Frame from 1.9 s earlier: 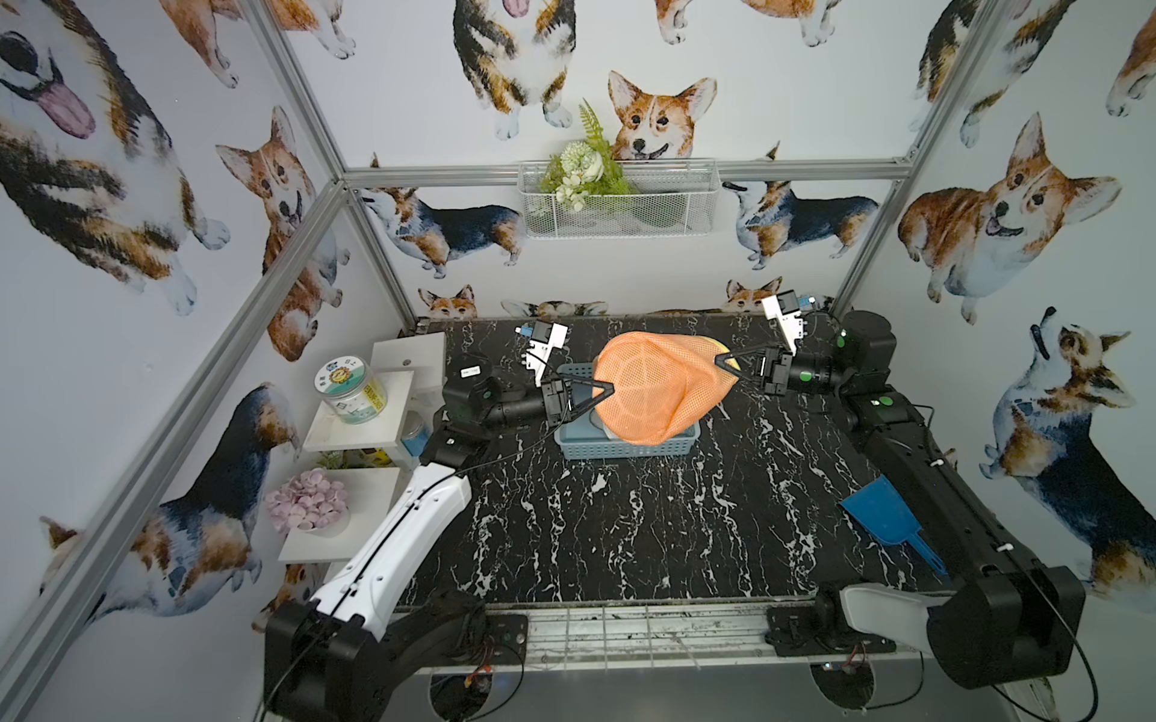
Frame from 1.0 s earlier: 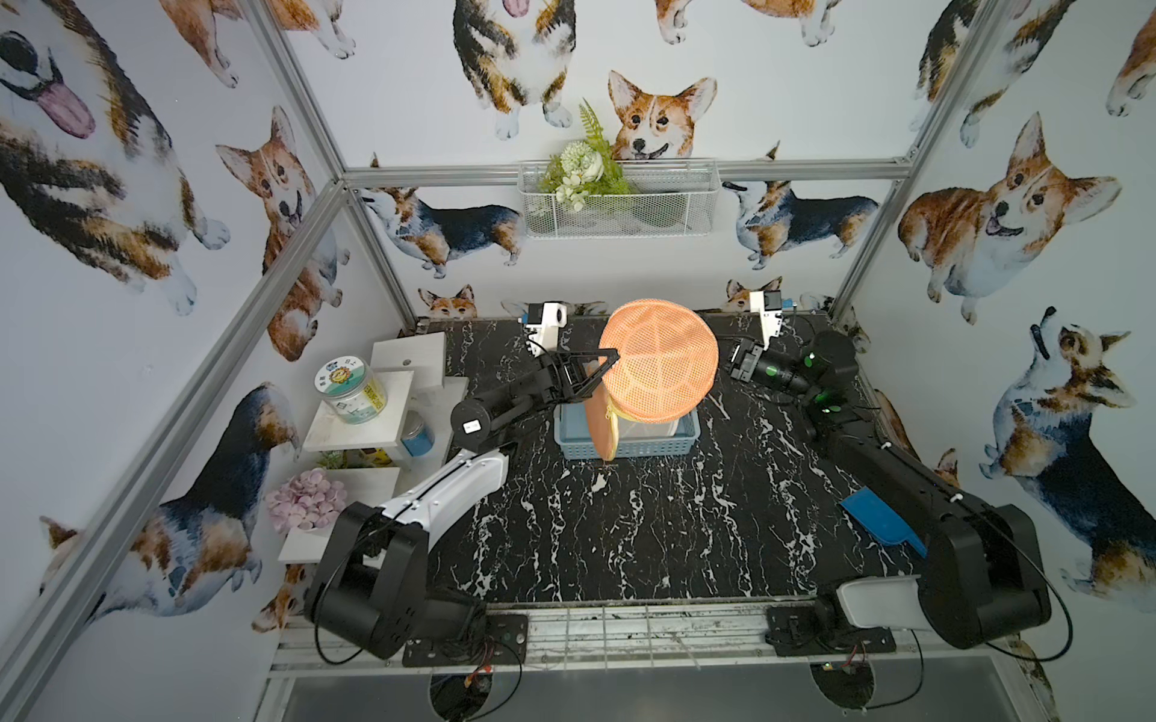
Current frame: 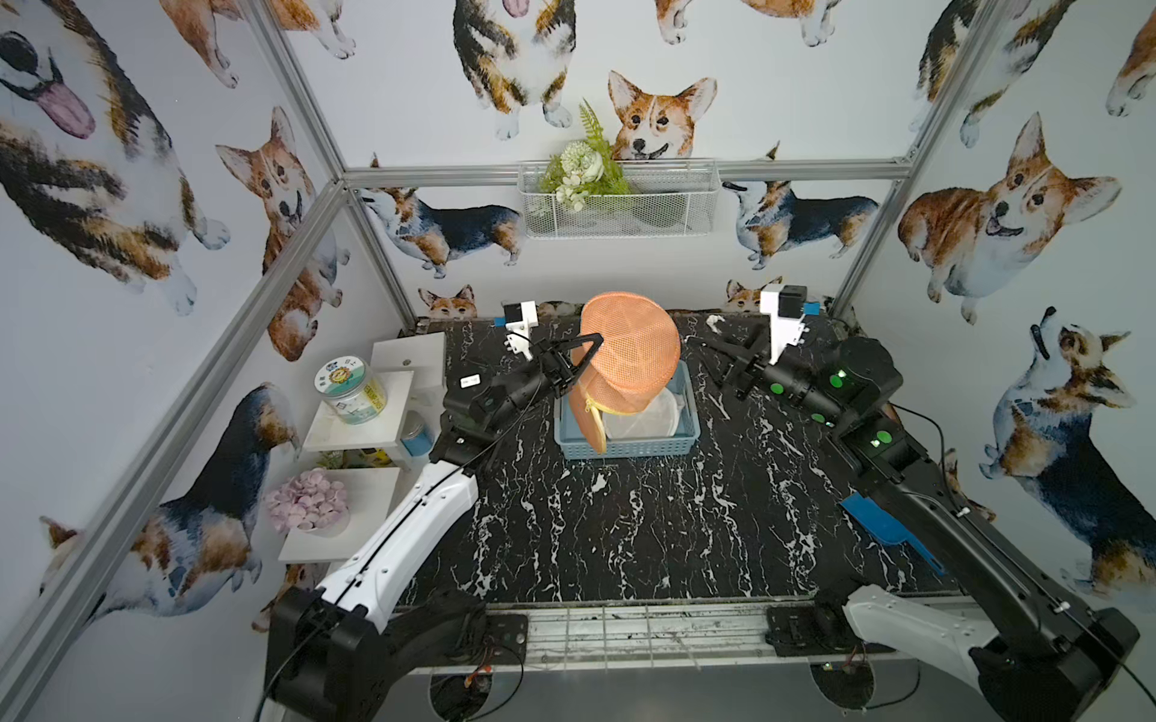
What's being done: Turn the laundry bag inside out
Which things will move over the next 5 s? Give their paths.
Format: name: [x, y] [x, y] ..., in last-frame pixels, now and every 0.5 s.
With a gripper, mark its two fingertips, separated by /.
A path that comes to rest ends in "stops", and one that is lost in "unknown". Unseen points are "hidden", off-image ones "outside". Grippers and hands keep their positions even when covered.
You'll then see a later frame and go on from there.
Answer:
orange mesh laundry bag: [623, 363] [614, 372] [612, 378] [612, 392] [637, 381] [640, 389] [641, 395] [637, 397] [627, 389] [615, 378] [607, 373]
robot's left gripper: [600, 339]/[601, 338] [600, 346]/[601, 345] [600, 348]/[600, 347] [587, 354]/[593, 340] [586, 395]/[611, 397] [586, 387]/[618, 395] [607, 394]/[628, 406] [621, 401]/[621, 401] [608, 378]/[609, 378] [600, 372]/[601, 372] [594, 371]/[596, 371]
robot's right gripper: [693, 339]/[712, 320] [603, 397]/[637, 358] [619, 387]/[641, 364] [652, 345]/[655, 343] [676, 345]/[678, 343] [672, 356]/[673, 354] [676, 360]/[677, 358] [670, 361]/[671, 359] [681, 356]/[699, 339] [633, 402]/[642, 388] [625, 402]/[633, 394]

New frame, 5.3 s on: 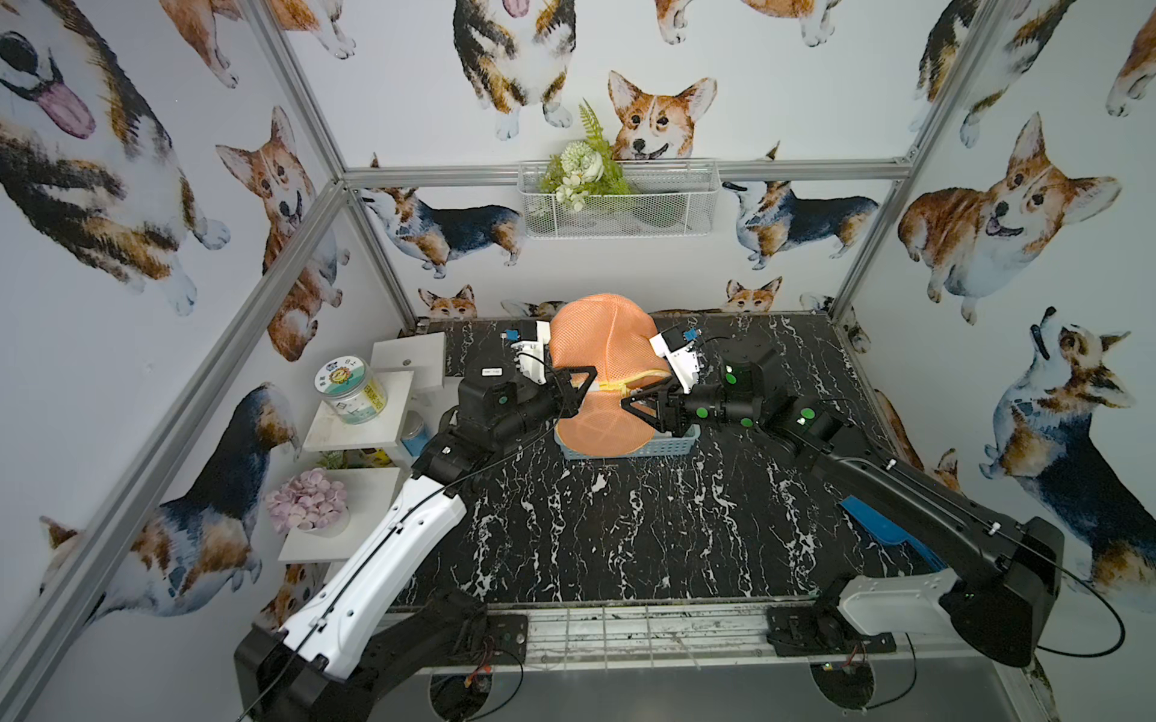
orange mesh laundry bag: [605, 372] [603, 370] [603, 370] [603, 370] [605, 375] [617, 393] [658, 406] [661, 418] [645, 425] [627, 428] [624, 428]
robot's left gripper: [594, 370]/[595, 370] [598, 370]/[599, 370] [599, 371]/[600, 371] [599, 371]/[600, 370] [598, 371]/[599, 371] [598, 384]/[599, 383] [574, 403]/[601, 400] [623, 402]/[657, 416] [627, 403]/[655, 418] [643, 415]/[645, 416] [633, 413]/[635, 414]
robot's right gripper: [623, 404]/[631, 396] [617, 400]/[624, 395] [617, 393]/[625, 388] [622, 389]/[623, 389] [639, 388]/[639, 387] [664, 398]/[664, 398] [663, 393]/[663, 393] [655, 399]/[656, 399] [650, 406]/[650, 405] [652, 407]/[653, 407] [673, 404]/[673, 403]

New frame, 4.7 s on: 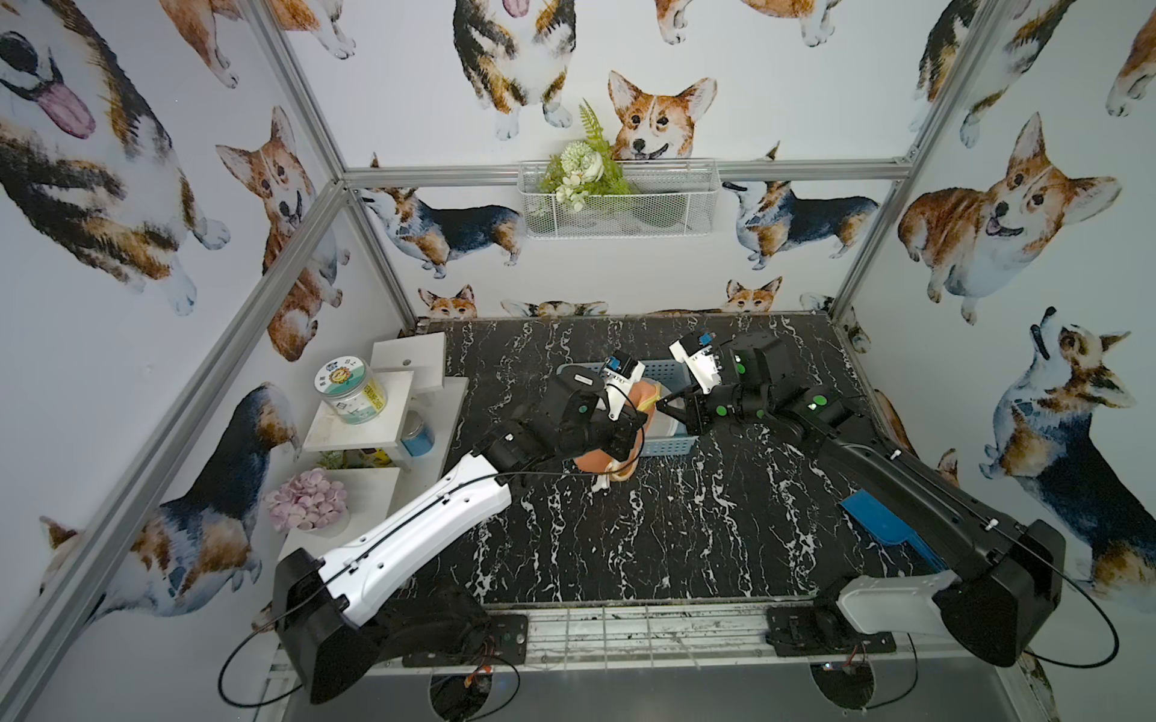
orange mesh laundry bag: [618, 430] [628, 427] [627, 427] [623, 429] [634, 439] [636, 455] [634, 455] [640, 456] [629, 452] [634, 464] [638, 474]
robot's left gripper: [644, 415]/[646, 416] [622, 411]/[623, 412] [607, 410]/[631, 417] [593, 410]/[626, 421] [588, 417]/[625, 429] [631, 427]/[667, 447] [635, 435]/[635, 435] [603, 425]/[606, 426] [589, 443]/[617, 451] [582, 422]/[616, 434] [603, 436]/[639, 450]
robot's right gripper: [659, 405]/[660, 404] [677, 409]/[678, 409] [665, 396]/[666, 395] [659, 402]/[659, 402] [655, 409]/[656, 408] [645, 422]/[646, 421] [649, 423]/[649, 423] [679, 429]/[679, 429] [659, 429]/[660, 429] [653, 431]/[654, 431] [649, 440]/[649, 440]

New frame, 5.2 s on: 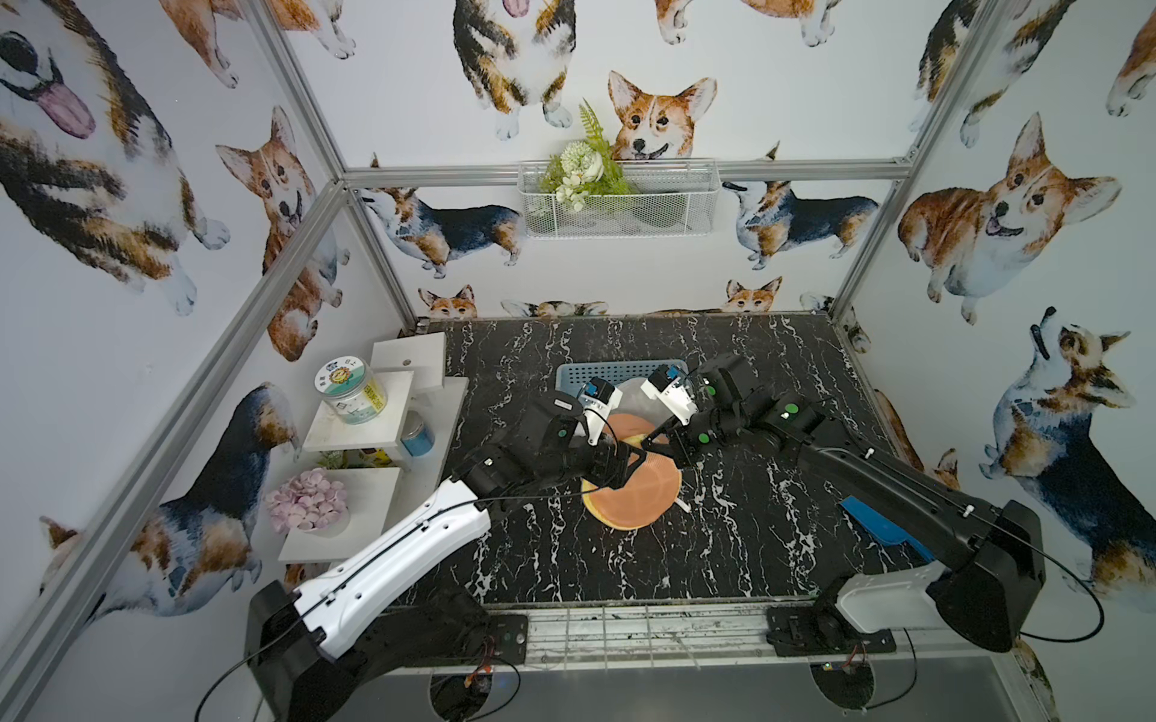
orange mesh laundry bag: [632, 473] [624, 470] [618, 470] [608, 464] [591, 432] [564, 386] [540, 395] [523, 417] [519, 419] [515, 426] [500, 444]
robot's left gripper: [614, 441]/[645, 455] [629, 449]/[630, 449] [606, 435]/[608, 435] [602, 430]/[604, 431] [576, 404]/[578, 404] [547, 351]/[548, 350] [518, 367]/[520, 366] [483, 419]/[484, 417] [485, 405]/[504, 383] [482, 411]/[504, 389] [471, 442]/[495, 415]
robot's right gripper: [644, 445]/[644, 444] [642, 448]/[643, 447] [667, 460]/[668, 460] [671, 491]/[671, 490] [653, 423]/[667, 418] [660, 396]/[674, 396] [657, 387]/[670, 387] [656, 386]/[670, 385] [647, 391]/[678, 387] [649, 392]/[681, 386] [575, 422]/[601, 401]

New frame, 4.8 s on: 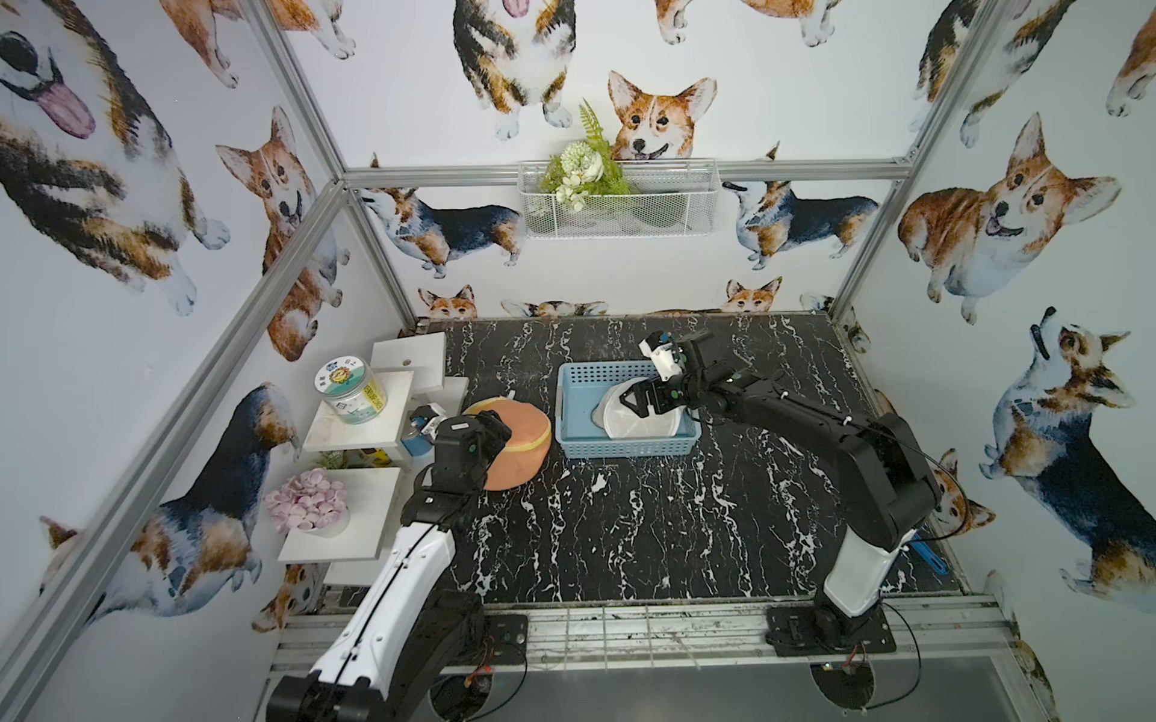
white mesh laundry bag: [638, 410] [640, 409] [646, 405] [652, 403] [651, 405] [651, 400] [647, 389] [643, 378] [636, 370] stops
robot's left gripper: [471, 440]/[495, 413] [473, 441]/[497, 414] [472, 429]/[496, 402] [488, 393]/[512, 370] [579, 389]/[605, 379] [582, 400]/[609, 392] [592, 390]/[617, 384] [604, 365]/[627, 360] [614, 342]/[615, 341] stops
robot's right gripper: [622, 399]/[653, 387] [531, 444]/[556, 416] [517, 455]/[540, 426] [546, 425]/[576, 394] [639, 384]/[666, 376] [653, 388]/[675, 380] [664, 341]/[665, 341] [667, 338]/[668, 338] [663, 348]/[684, 341] [608, 387]/[638, 355] [622, 390]/[640, 370]

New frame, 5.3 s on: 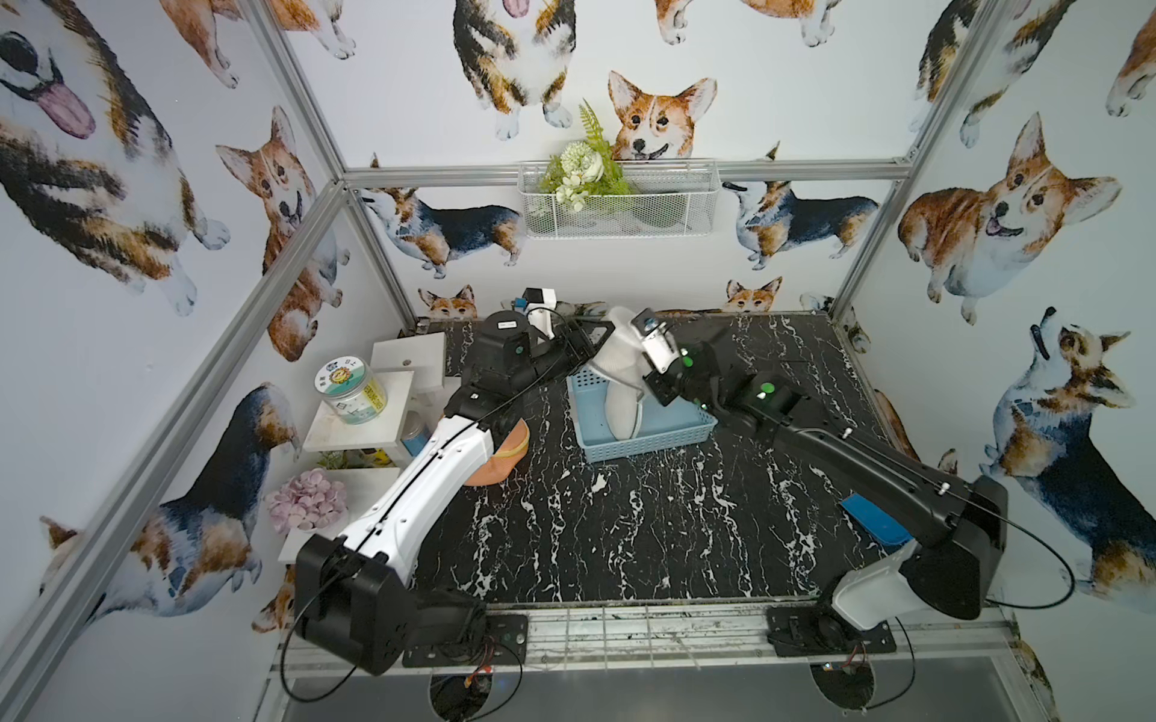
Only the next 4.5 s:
white mesh laundry bag: [621, 366] [663, 348] [657, 365] [653, 372] [648, 377] [641, 384] [652, 375] [652, 379] stops
robot's left gripper: [602, 339]/[613, 327] [601, 365]/[617, 366] [598, 363]/[630, 365] [607, 360]/[607, 360] [562, 367]/[583, 363] [522, 395]/[560, 385] [606, 393]/[616, 396] [629, 371]/[637, 374] stops
robot's right gripper: [646, 354]/[648, 353] [688, 339]/[689, 338] [687, 353]/[687, 352] [686, 362]/[687, 361] [688, 366]/[689, 365] [687, 358]/[687, 358] [687, 358]/[687, 358] [682, 367]/[682, 367] [680, 376]/[680, 376] [679, 378]/[679, 377]

